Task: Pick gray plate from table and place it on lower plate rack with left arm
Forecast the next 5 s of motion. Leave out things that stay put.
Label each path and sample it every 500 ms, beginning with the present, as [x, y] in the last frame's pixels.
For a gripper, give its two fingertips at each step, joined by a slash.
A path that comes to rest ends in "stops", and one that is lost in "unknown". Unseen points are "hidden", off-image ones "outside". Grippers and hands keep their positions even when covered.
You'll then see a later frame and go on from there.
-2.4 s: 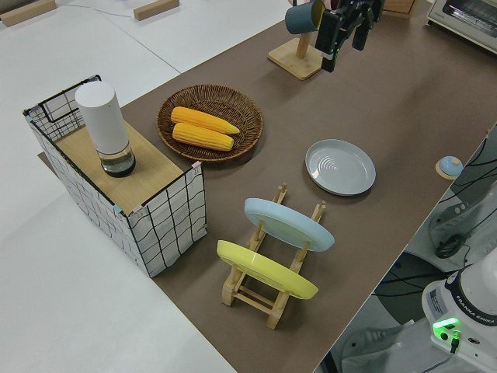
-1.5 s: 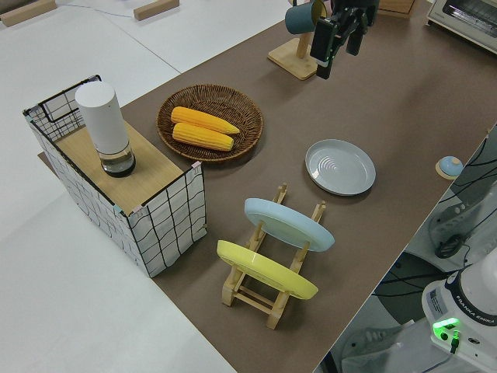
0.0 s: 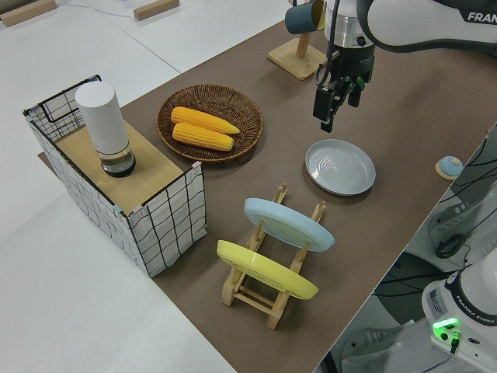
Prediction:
gray plate: [340, 167] [340, 167] [340, 167] [340, 167] [340, 167] [340, 167] [340, 167] [346, 164] [354, 159] [363, 155] [373, 130]
robot's left gripper: [351, 105]/[327, 128] [348, 131]/[325, 153] [345, 152]/[323, 173] [346, 166]/[324, 186] [344, 172]/[323, 191] [340, 179]/[319, 197] [336, 181]/[320, 195] [328, 188]/[327, 189] [328, 188]/[327, 189] [338, 180]/[337, 182] [346, 159]/[345, 160]

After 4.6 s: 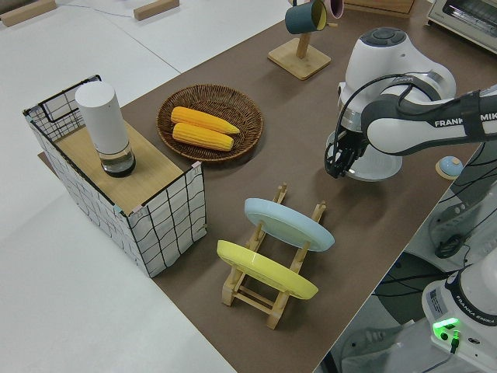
gray plate: [364, 154] [375, 124] [386, 94] [382, 86] [376, 90] [369, 98] [362, 105] [343, 134] [325, 163] [320, 172] [316, 180]
robot's left gripper: [340, 177]/[338, 178] [348, 152]/[347, 154] [360, 118]/[358, 119] [358, 105]/[356, 106] [350, 108]/[349, 109] [361, 102]/[361, 102] [352, 122]/[352, 121] [343, 147]/[344, 145] [333, 156]/[334, 155] [328, 170]/[329, 169] [325, 178]/[326, 176]

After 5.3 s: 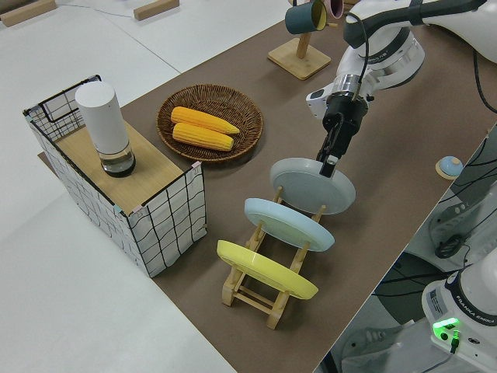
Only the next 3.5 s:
robot's left gripper: [323, 179]/[324, 177] [311, 185]/[321, 174] [306, 182]/[323, 162] [304, 151]/[314, 130] [313, 107]/[313, 97] [334, 61]/[324, 64] [349, 29]/[327, 45] outside/[343, 16]

